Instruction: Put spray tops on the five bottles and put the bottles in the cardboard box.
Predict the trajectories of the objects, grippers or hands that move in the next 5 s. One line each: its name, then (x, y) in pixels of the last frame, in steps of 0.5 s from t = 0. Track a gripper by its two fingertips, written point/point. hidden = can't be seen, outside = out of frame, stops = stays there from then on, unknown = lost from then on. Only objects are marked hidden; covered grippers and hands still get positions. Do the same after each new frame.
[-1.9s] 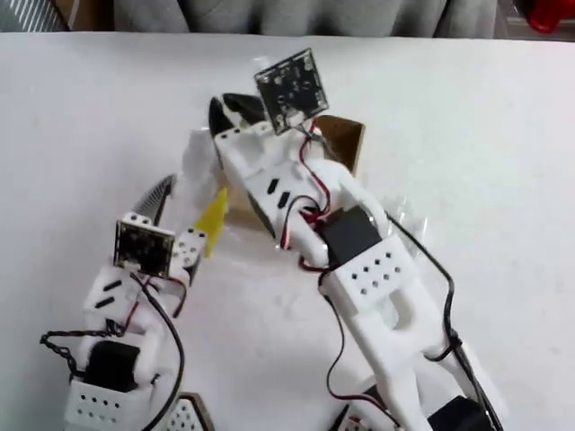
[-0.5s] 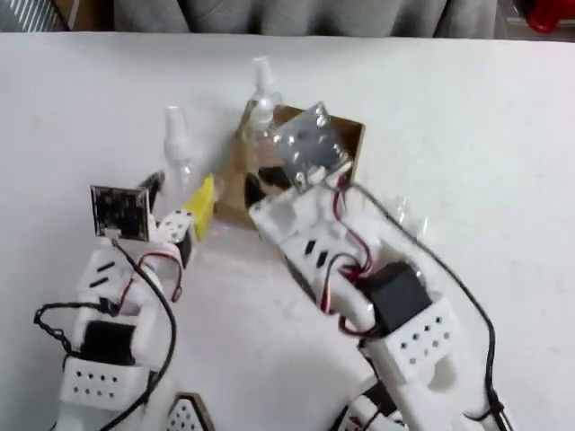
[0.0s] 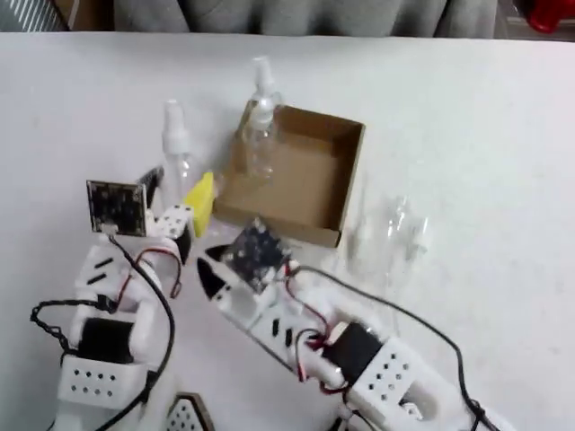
clear bottle with spray top: (178, 160) (169, 160) (176, 166) (179, 174) (179, 175) (181, 174) (201, 171) (215, 167) (229, 162) (240, 158) (241, 159)
left gripper: (162, 166)/(210, 171) (153, 165)/(201, 165) (158, 166)/(208, 166) (158, 168)/(212, 165) (158, 168)/(213, 165) (157, 164)/(213, 163) (177, 163)/(235, 165) (193, 161)/(249, 163) (210, 158)/(262, 161) (223, 157)/(272, 159) (224, 159)/(273, 161)
right gripper: (198, 258)/(206, 251) (181, 260)/(192, 248) (193, 243)/(201, 233) (204, 224)/(210, 216) (208, 221)/(214, 215) (241, 231)/(249, 227) (334, 237)/(343, 236) (360, 239)/(369, 239) (385, 242)/(394, 243) (405, 243)/(414, 245) (406, 243)/(415, 245)

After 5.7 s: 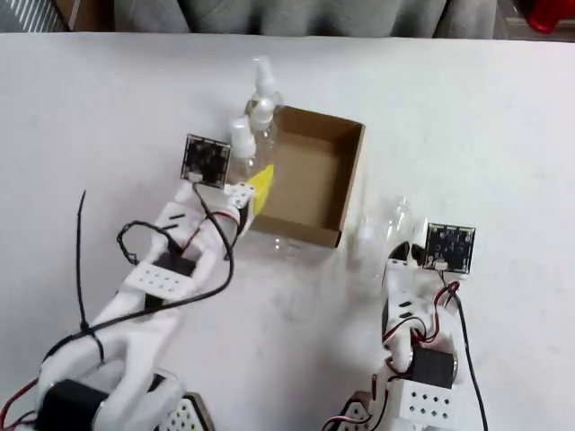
clear bottle with spray top: (243, 161) (245, 163) (247, 166) (249, 167) stops
left gripper: (226, 162)/(273, 164) (228, 164)/(273, 167) (229, 166)/(272, 171) (230, 168)/(272, 173) (229, 168)/(273, 173) (226, 166)/(282, 179) (224, 164)/(279, 177) (217, 171)/(274, 186) (207, 187)/(268, 203) (197, 214)/(261, 232) (168, 237)/(231, 250)

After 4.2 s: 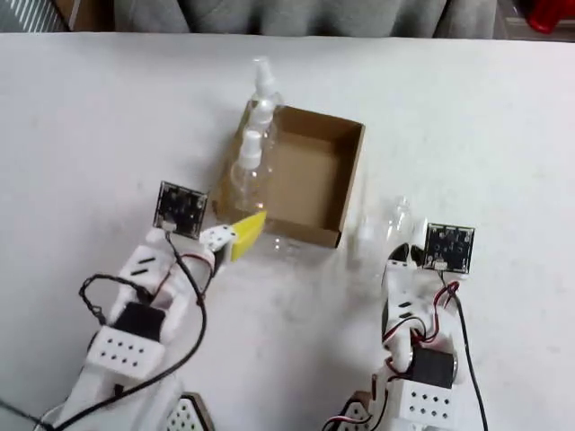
clear open bottle: (249, 241) (249, 241) (249, 241) (249, 241) (249, 241) (249, 241) (249, 241) (253, 242) (269, 245) stops
left gripper: (203, 196)/(266, 212) (193, 226)/(258, 245) (152, 244)/(214, 253) (146, 252)/(179, 257) (148, 244)/(159, 248) (151, 217)/(161, 220) (175, 217)/(184, 220) (192, 226)/(201, 228) (209, 229)/(219, 232) (205, 227)/(215, 230) (201, 225)/(211, 228)

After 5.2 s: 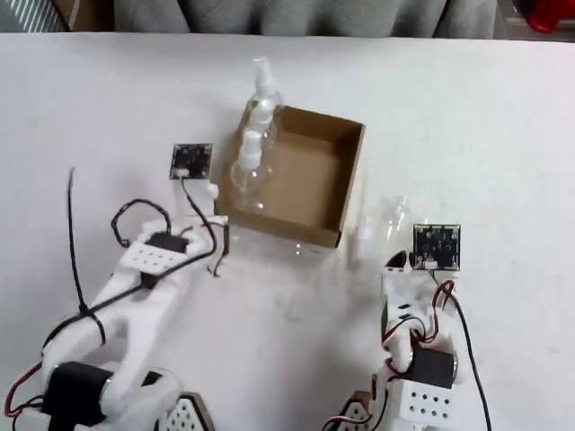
clear open bottle: (270, 247) (295, 252) (316, 259) stops
left gripper: (207, 226)/(217, 229) (234, 240)/(244, 243) (269, 253)/(278, 260) (289, 294)/(297, 302) (253, 272)/(263, 279) (215, 240)/(226, 246) (208, 237)/(219, 242) (208, 240)/(219, 245) stops
right gripper: (403, 251)/(411, 252) (403, 251)/(411, 252) (422, 254)/(431, 257) (412, 250)/(420, 252) (415, 232)/(424, 234) (397, 226)/(410, 226) (383, 233)/(399, 233) (401, 239)/(420, 244) (412, 243)/(433, 253) (414, 241)/(436, 253) (411, 237)/(433, 248)

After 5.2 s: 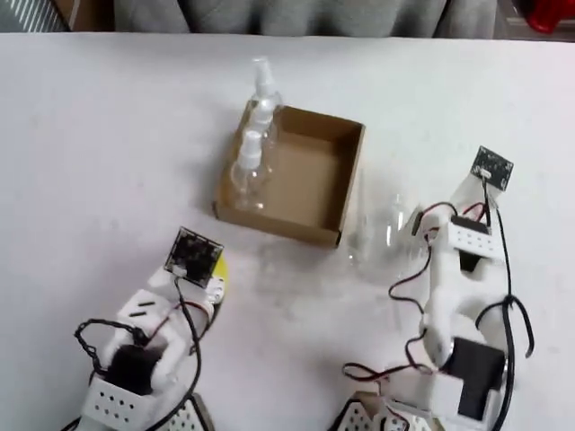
white spray top with tube: (413, 251) (413, 251) (421, 243) (341, 235) (266, 245) (237, 265) (208, 286) stops
left gripper: (208, 244)/(219, 250) (208, 244)/(219, 250) (175, 249)/(192, 253) (125, 257)/(147, 259) (107, 261)/(128, 262) stops
right gripper: (409, 236)/(431, 246) (411, 235)/(426, 242) (420, 225)/(435, 232) (328, 222)/(352, 220) (260, 227)/(288, 218) (253, 230)/(279, 219) (246, 233)/(270, 220) (368, 225)/(395, 224) (358, 245)/(385, 242) (355, 242)/(378, 240) (356, 239)/(374, 239)

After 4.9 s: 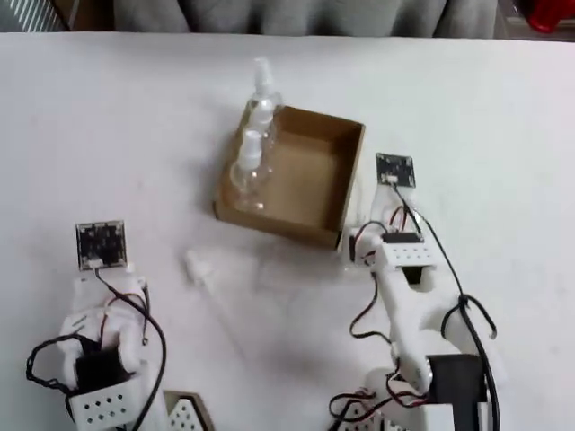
white spray top with tube: (361, 231) (374, 225) (386, 196) (386, 184) (338, 243) (291, 302) (258, 319) (247, 315) stops
left gripper: (109, 261)/(129, 264) (109, 261)/(129, 264) (109, 261)/(129, 264) (109, 261)/(129, 264) (109, 261)/(129, 264) (109, 261)/(129, 264) (109, 261)/(129, 264) (109, 261)/(129, 264) (115, 258)/(137, 266) (149, 257)/(168, 275) (218, 285)/(221, 313)
right gripper: (354, 241)/(372, 240) (367, 233)/(384, 234) (378, 207)/(396, 206) (379, 197)/(396, 193) (338, 254)/(348, 245) (297, 311)/(301, 296) (265, 328)/(268, 309) (299, 303)/(308, 282) (408, 291)/(427, 274) (470, 310)/(492, 299) (486, 319)/(510, 311)

